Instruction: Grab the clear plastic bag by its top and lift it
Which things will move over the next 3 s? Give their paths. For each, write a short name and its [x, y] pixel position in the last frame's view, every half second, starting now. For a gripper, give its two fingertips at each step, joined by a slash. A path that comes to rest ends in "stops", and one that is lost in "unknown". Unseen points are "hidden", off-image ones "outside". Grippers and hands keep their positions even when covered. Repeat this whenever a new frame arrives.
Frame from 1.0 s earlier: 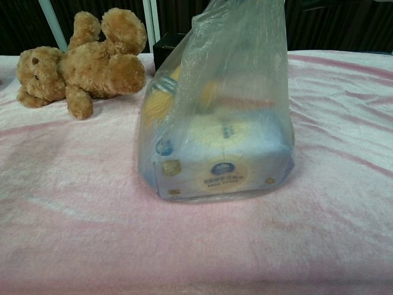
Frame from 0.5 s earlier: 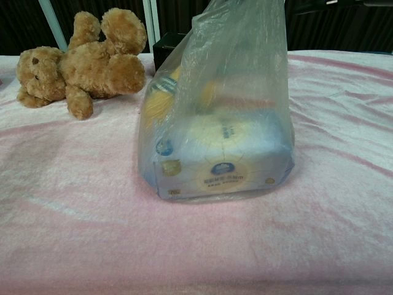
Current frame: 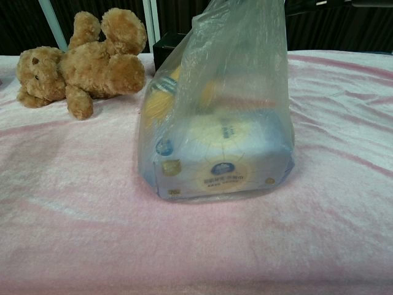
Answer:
clear plastic bag with groceries: [221, 111] [221, 111] [221, 110] [223, 106] [230, 102] [249, 82] [235, 56]
black robot gripper: [281, 14]/[279, 6] [259, 17]/[258, 10] outside outside outside outside outside

